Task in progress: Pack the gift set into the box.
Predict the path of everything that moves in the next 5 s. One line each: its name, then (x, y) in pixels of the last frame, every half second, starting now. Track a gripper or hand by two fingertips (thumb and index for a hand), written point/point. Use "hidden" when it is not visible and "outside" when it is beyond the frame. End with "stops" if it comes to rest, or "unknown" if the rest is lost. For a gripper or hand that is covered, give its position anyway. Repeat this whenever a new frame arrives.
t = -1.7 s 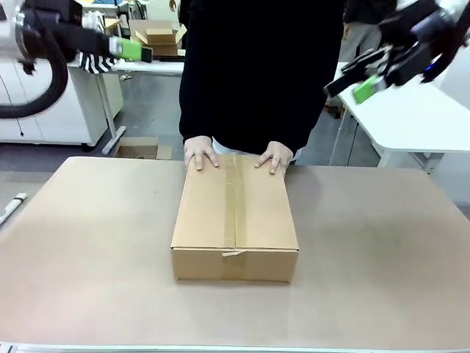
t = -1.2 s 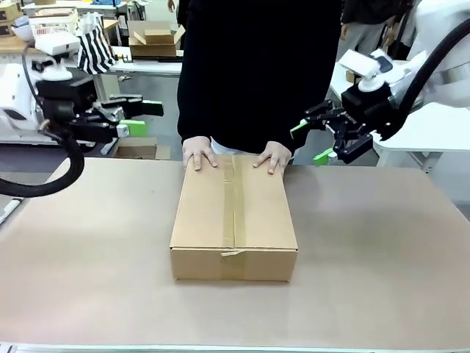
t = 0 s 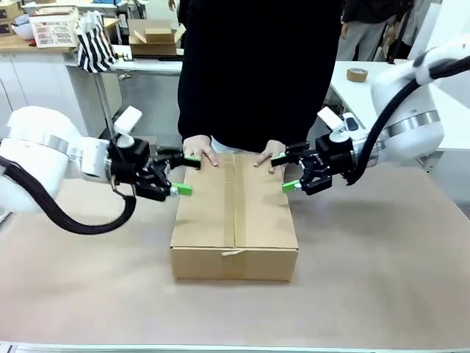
brown packing tape roll: (357, 75) (357, 75) (357, 75) (357, 75) (357, 75) (357, 75) (357, 75) (357, 75) hidden (337, 77) (312, 72)
hand on the left: (216, 165)/(198, 169) (216, 165)/(198, 169) (215, 166)/(198, 170) (216, 166)/(198, 170) (216, 165)/(199, 169) (225, 151)/(214, 156) outside outside (269, 152)/(264, 157) (275, 137)/(270, 142) (277, 92)/(278, 102)
hand on the right: (256, 165)/(271, 173) (255, 166)/(271, 173) (255, 166)/(270, 173) (255, 166)/(271, 174) (256, 166)/(271, 174) (266, 155)/(277, 162) (303, 114)/(309, 114) (342, 69)/(346, 63) (357, 72)/(366, 67) (336, 74)/(344, 83) (310, 71)/(311, 85)
robot's left gripper: (194, 193)/(202, 166) (209, 212)/(215, 187) (206, 220)/(213, 194) (207, 216)/(213, 190) stops
robot's right gripper: (271, 166)/(282, 188) (258, 189)/(266, 209) (256, 185)/(261, 207) stops

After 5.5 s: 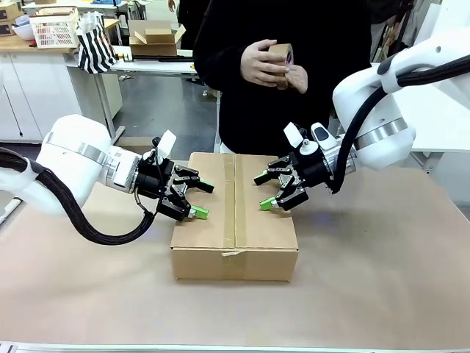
brown packing tape roll: (280, 66) (267, 65) (257, 69) (258, 87) (258, 94) (256, 97) (246, 111) (238, 126) (235, 141) (235, 151) (236, 152)
hand on the left: (276, 42)/(286, 58) (245, 49)/(249, 79) (244, 52)/(243, 72) (251, 75)/(255, 87) (256, 72)/(259, 68) (254, 76)/(256, 74) (247, 90)/(245, 93) (238, 163)/(241, 172) (237, 228)/(241, 238) (239, 264)/(240, 276) (247, 252)/(242, 266)
hand on the right: (287, 68)/(281, 81) (289, 69)/(276, 87) (275, 67)/(261, 83) (263, 58)/(255, 66) (260, 61)/(254, 75) (258, 64)/(254, 81) (247, 85)/(254, 105) (235, 105)/(246, 120) (232, 126)/(244, 138) (231, 140)/(243, 149) (231, 140)/(243, 149)

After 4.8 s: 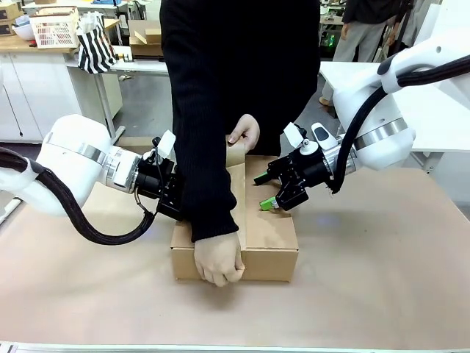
brown packing tape roll: (235, 152) (236, 152) (235, 149) (235, 146) (234, 143) (233, 151) (250, 150) (273, 146) hidden hidden hidden
hand on the left: (242, 266)/(236, 279) (256, 230)/(250, 247) (245, 203)/(244, 213) (235, 175)/(237, 179) (224, 148)/(230, 146) (222, 152)/(229, 153) (220, 154)/(226, 157) (220, 155)/(221, 162) outside outside outside
hand on the right: (231, 141)/(243, 150) (233, 138)/(242, 146) (232, 136)/(241, 145) (231, 134)/(241, 143) (231, 132)/(241, 141) (228, 139)/(241, 150) (241, 132)/(256, 147) (263, 126)/(278, 142) outside outside outside

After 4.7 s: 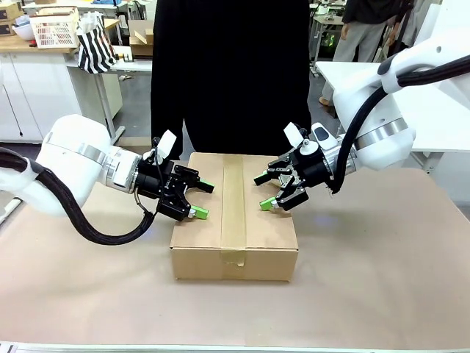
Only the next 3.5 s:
robot's left gripper: (208, 217)/(214, 190) (208, 217)/(214, 190) (208, 216)/(214, 190) (186, 184)/(194, 170) (94, 173)/(113, 182) (124, 179)/(140, 184) stops
robot's right gripper: (255, 184)/(261, 206) (255, 184)/(261, 206) (255, 184)/(261, 206) (262, 174)/(269, 182) (263, 173)/(269, 181) (266, 172)/(271, 178) (273, 173)/(276, 172) (331, 161)/(326, 137)

